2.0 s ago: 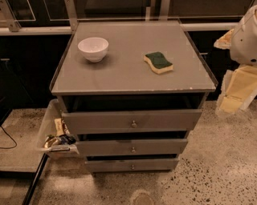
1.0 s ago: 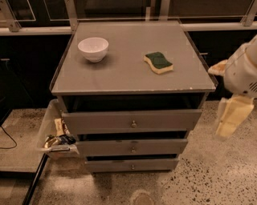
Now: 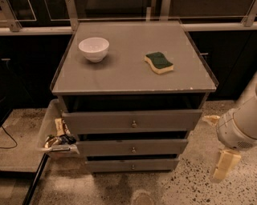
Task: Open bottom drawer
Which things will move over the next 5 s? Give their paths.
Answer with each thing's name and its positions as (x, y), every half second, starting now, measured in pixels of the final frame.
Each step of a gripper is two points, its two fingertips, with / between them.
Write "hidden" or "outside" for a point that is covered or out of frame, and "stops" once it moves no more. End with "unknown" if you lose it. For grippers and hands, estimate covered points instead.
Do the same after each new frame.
robot gripper with yellow fingers: (203, 119)/(215, 181) (197, 124)/(209, 184) (182, 140)/(193, 194) (170, 152)/(182, 201) (168, 159)/(179, 203) (162, 162)/(173, 203) (154, 165)/(166, 203) (151, 161)/(164, 201) (151, 160)/(162, 198) (150, 158)/(160, 194) (150, 155)/(158, 188)

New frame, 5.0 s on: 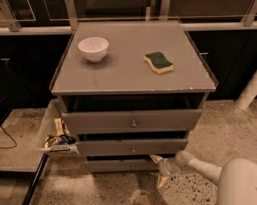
gray wooden drawer with knob: (132, 163) (132, 163) (132, 164) (132, 164) (132, 164) (132, 167) stops
robot gripper with yellow fingers: (150, 155)/(158, 188) (152, 154)/(160, 185) (153, 155)/(160, 182) (154, 156)/(158, 179) (154, 157)/(157, 175) (155, 164)/(157, 172) (159, 171)/(161, 175) (159, 170)/(160, 174) (158, 168)/(163, 182) (161, 162)/(171, 195) (162, 164)/(169, 200)

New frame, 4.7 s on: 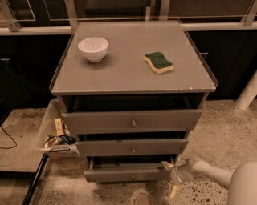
robot gripper with yellow fingers: (162, 162)/(171, 197) (162, 165)/(169, 201) (161, 164)/(166, 199) (160, 162)/(164, 196) (159, 161)/(163, 195) (159, 163)/(159, 188) (159, 168)/(158, 184) (158, 172)/(158, 184) (158, 172)/(159, 185) (159, 171)/(160, 187) (163, 169)/(165, 199)

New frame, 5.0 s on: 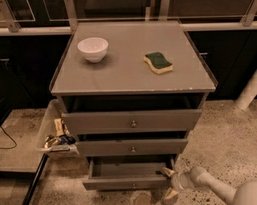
gray wooden drawer with knob: (132, 173) (132, 174) (132, 177) (132, 179) (132, 179) (132, 179) (132, 179) (132, 179) (132, 179) (133, 181) (133, 183)
robot gripper with yellow fingers: (163, 169)/(165, 199) (163, 174)/(164, 194) (164, 179)/(164, 193) (164, 183)/(164, 194) (163, 184)/(164, 194) (163, 184)/(163, 195) (163, 180)/(166, 200) (163, 179)/(168, 203) (163, 183)/(165, 202) (166, 188)/(166, 200) (167, 191)/(167, 203)

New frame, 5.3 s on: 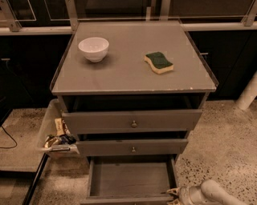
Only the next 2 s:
robot gripper with yellow fingers: (167, 191)/(167, 203) (167, 191)/(168, 203) (168, 190)/(170, 203) (168, 180)/(176, 203) (167, 172)/(179, 203)

